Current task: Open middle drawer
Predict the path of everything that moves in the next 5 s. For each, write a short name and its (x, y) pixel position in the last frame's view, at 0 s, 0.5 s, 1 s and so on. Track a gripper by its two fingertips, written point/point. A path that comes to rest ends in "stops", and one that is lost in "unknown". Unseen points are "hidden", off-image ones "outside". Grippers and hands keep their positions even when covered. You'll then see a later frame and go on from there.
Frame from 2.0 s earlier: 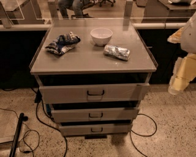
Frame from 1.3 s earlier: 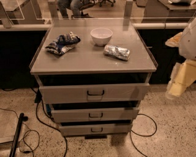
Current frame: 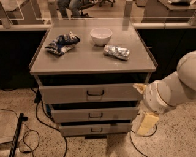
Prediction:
robot gripper: (133, 86)/(138, 135) (132, 86)/(137, 135) (130, 92)/(133, 137) (127, 98)/(128, 139) (125, 102)/(126, 140) (122, 106)/(124, 142) (118, 109)/(121, 144) (118, 109)/(120, 143) (117, 107)/(119, 140) (118, 107)/(118, 138) (119, 106)/(117, 136)

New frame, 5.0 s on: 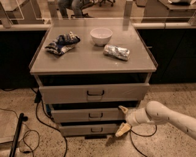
gray drawer with black handle: (95, 107) (95, 107) (95, 107) (95, 108) (95, 110) (95, 114) stops
robot gripper: (119, 106)/(117, 136) (117, 105)/(114, 133) (117, 105)/(114, 133) (116, 106)/(112, 127) (115, 110)/(112, 124) (114, 115)/(113, 123) (114, 115)/(113, 121) (114, 115)/(113, 121) (113, 115)/(113, 121) (114, 114)/(113, 122) (116, 117)/(116, 122)

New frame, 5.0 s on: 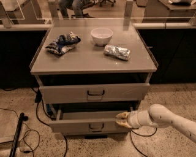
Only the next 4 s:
gray drawer with black handle: (96, 116) (96, 121) (96, 122) (95, 123) (95, 124) (95, 124) (96, 123) (96, 128) (96, 133)
robot gripper: (116, 117)/(116, 122) (118, 124)/(118, 129) (119, 125)/(119, 131) (119, 127)/(119, 133) (120, 126)/(119, 136) (122, 124)/(119, 139) (123, 122)/(120, 142) (131, 125)/(127, 149) (139, 127)/(135, 156)

